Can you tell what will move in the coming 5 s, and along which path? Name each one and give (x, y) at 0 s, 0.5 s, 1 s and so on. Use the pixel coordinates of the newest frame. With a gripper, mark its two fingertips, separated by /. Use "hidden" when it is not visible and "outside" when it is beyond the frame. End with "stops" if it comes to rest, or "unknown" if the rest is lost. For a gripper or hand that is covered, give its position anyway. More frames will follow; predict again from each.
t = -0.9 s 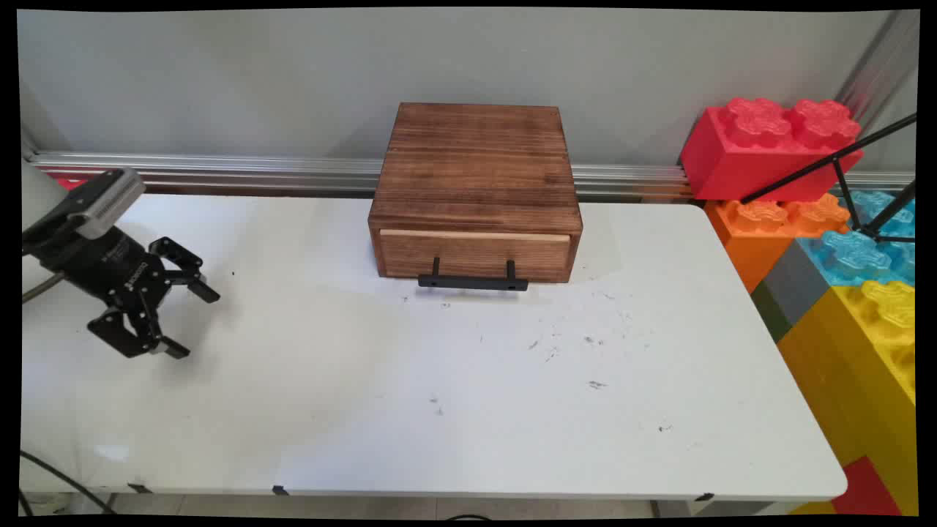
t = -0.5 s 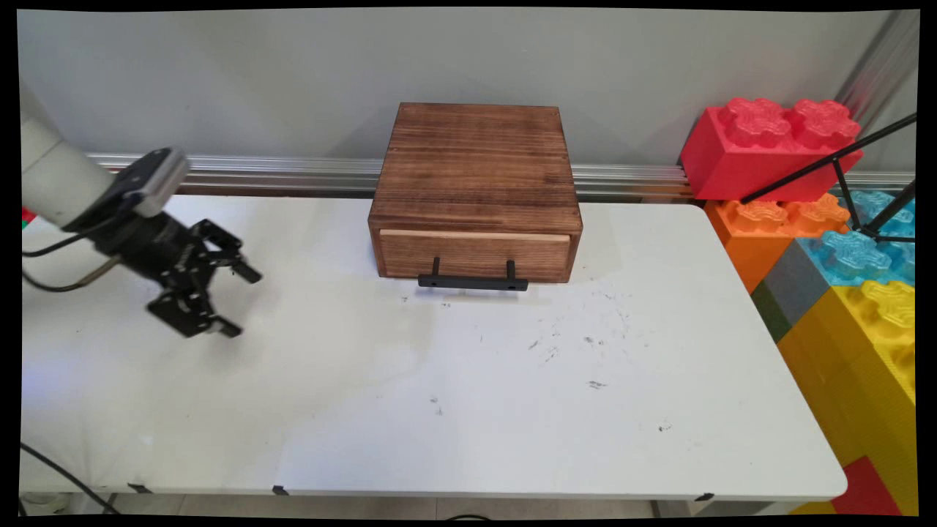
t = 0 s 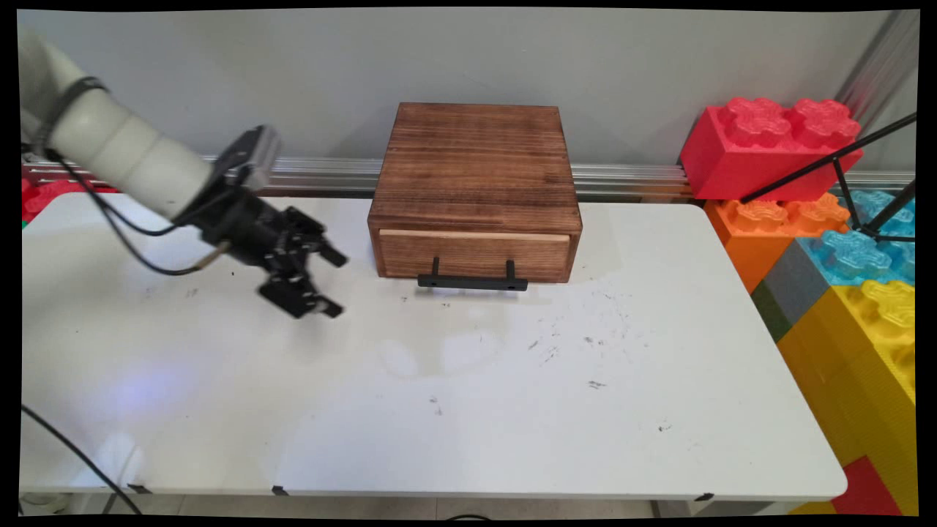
black robot gripper: (344, 262)/(340, 312) (425, 250)/(430, 301) (449, 240)/(459, 290) (454, 243)/(466, 294) (458, 252)/(468, 302) (461, 261)/(471, 309) (465, 270)/(474, 319) (471, 272)/(480, 321) (474, 275)/(483, 324) (475, 286)/(484, 338) (474, 304)/(481, 358)

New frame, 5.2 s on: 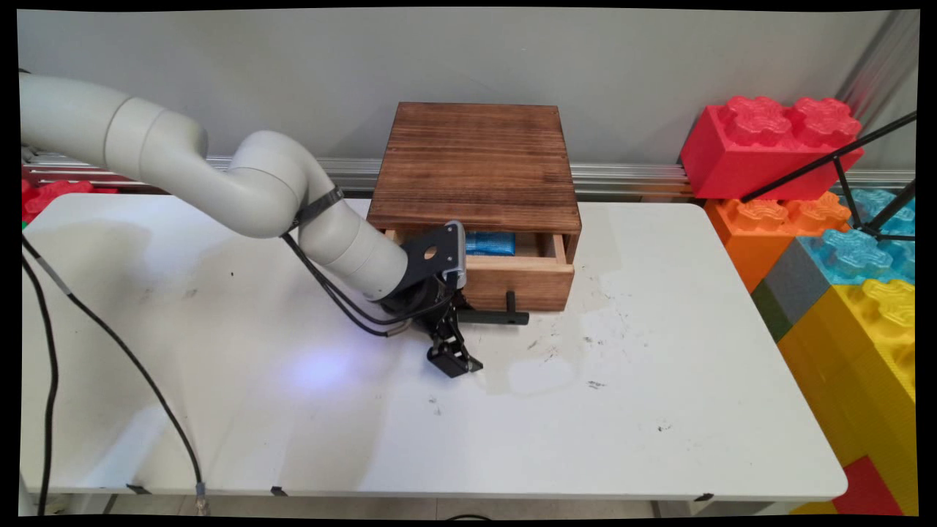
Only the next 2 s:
wooden drawer with black handle: (474, 272) (474, 282) (474, 290) (474, 298) (474, 305)
blue snack packet: (477, 242) (477, 257) (477, 271) (477, 285) (477, 294)
black robot gripper: (473, 312)/(480, 366) (471, 330)/(477, 388) (470, 347)/(476, 407) (470, 363)/(474, 426) (465, 375)/(471, 439)

